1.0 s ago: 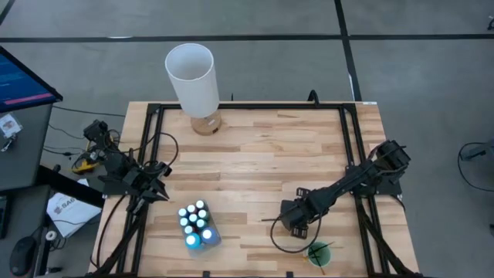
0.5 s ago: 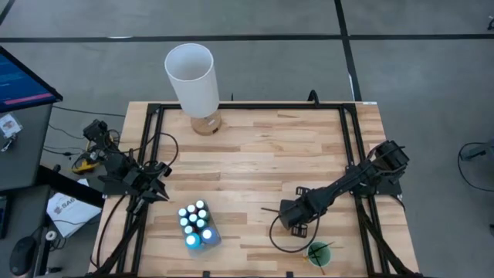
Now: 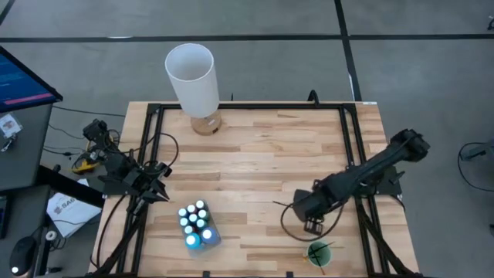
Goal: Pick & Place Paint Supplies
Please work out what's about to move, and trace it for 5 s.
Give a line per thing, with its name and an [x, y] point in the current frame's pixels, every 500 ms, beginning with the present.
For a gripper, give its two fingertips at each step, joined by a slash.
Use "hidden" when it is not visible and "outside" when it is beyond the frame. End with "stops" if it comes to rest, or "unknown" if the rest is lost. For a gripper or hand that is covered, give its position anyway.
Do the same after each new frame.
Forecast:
thin paintbrush: [299, 208] [332, 215] [330, 235] [328, 254] [327, 252] stops
robot's right gripper: [310, 213]/[310, 213] [347, 228]/[347, 228] [357, 265]/[357, 265] [350, 272]/[350, 272] [351, 269]/[351, 269] [350, 267]/[353, 265] [319, 239]/[322, 236] [318, 159]/[318, 159] [320, 168]/[320, 168] [324, 179]/[324, 179] [314, 183]/[314, 183]

